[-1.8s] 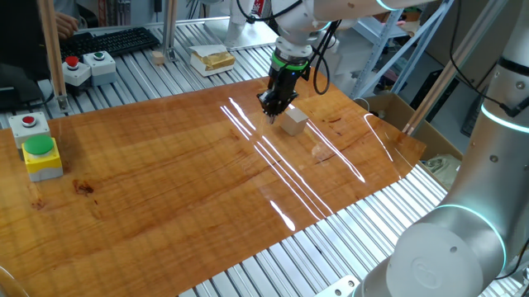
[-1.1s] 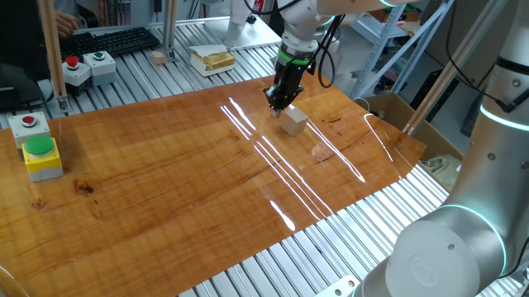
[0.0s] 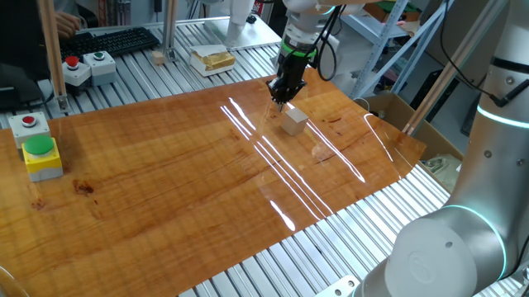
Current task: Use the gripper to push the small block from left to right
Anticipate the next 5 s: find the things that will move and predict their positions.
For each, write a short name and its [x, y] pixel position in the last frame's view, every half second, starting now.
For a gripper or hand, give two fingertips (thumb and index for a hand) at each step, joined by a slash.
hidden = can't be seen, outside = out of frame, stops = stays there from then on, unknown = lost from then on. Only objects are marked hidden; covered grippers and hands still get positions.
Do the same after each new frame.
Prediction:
gripper: [278, 111]/[278, 111] [279, 111]/[279, 111] [278, 110]/[278, 110] [278, 110]/[278, 110] [292, 104]/[292, 104] [303, 102]/[303, 102] [308, 100]/[308, 100] stops

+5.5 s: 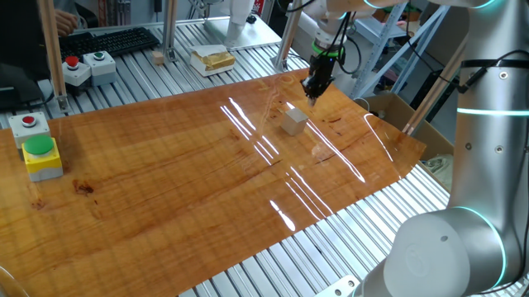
small wooden block: [294, 121] [294, 121] [294, 121] [294, 121] [294, 121] [293, 122] [289, 123] [282, 125] [274, 127] [270, 128] [269, 129]
gripper: [311, 104]/[311, 104] [311, 110]/[311, 110] [309, 113]/[309, 113] [308, 116]/[308, 116] [307, 117]/[307, 117] [304, 117]/[304, 117] [299, 118]/[299, 118] [292, 120]/[292, 120] [284, 123]/[284, 123] stops

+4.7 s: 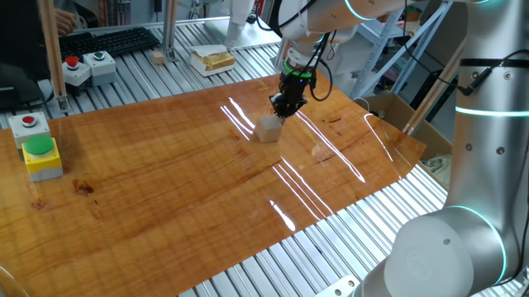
small wooden block: [269, 129] [269, 129] [269, 129] [267, 129] [258, 131] [248, 132] [239, 131] [230, 130] [224, 130] stops
human hand: [75, 17]/[76, 27] [75, 17]/[76, 27] [75, 17]/[76, 27] [75, 17]/[76, 27] [75, 17]/[76, 27] [75, 17]/[76, 27] [75, 17]/[76, 27] [75, 17]/[76, 26] [76, 17]/[77, 26] [91, 21]/[93, 27] [121, 24]/[130, 23]
gripper: [281, 124]/[281, 124] [284, 125]/[284, 125] [284, 125]/[284, 125] [283, 126]/[283, 126] [274, 129]/[274, 129] [264, 134]/[264, 134] [253, 133]/[253, 133] [243, 135]/[243, 135] [235, 135]/[235, 135] [236, 132]/[236, 132] [252, 128]/[252, 128]

